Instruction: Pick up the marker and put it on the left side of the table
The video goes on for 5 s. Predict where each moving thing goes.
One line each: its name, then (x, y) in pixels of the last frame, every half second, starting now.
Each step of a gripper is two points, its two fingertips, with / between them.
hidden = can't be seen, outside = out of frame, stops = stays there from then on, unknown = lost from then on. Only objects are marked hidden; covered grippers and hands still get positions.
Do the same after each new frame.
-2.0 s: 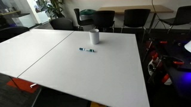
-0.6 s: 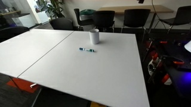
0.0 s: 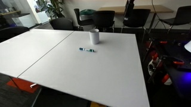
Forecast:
gripper: (125, 17)/(124, 23) (117, 23)/(116, 30) (113, 26)/(112, 33) (112, 27)/(111, 34) (105, 31)/(103, 38) (99, 36)/(96, 43) (94, 41)/(90, 47) (93, 45)/(89, 51) (92, 48)/(89, 52) (89, 50)/(88, 51) (88, 50)/(87, 51)

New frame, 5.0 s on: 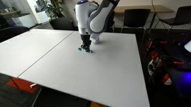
green marker: (85, 50) (89, 52) (96, 51) (103, 48) (108, 45) (114, 41) (116, 36) (114, 33) (112, 35) (111, 37) (111, 38)
gripper: (88, 50)/(87, 51) (91, 52)/(90, 54) (99, 51)/(98, 52) (107, 50)/(106, 51) (113, 47)/(112, 48) (116, 42)/(115, 43) (119, 37)/(117, 37) (116, 34)/(115, 34) (113, 38)/(111, 38) (114, 38)/(109, 38) (117, 34)/(109, 35)

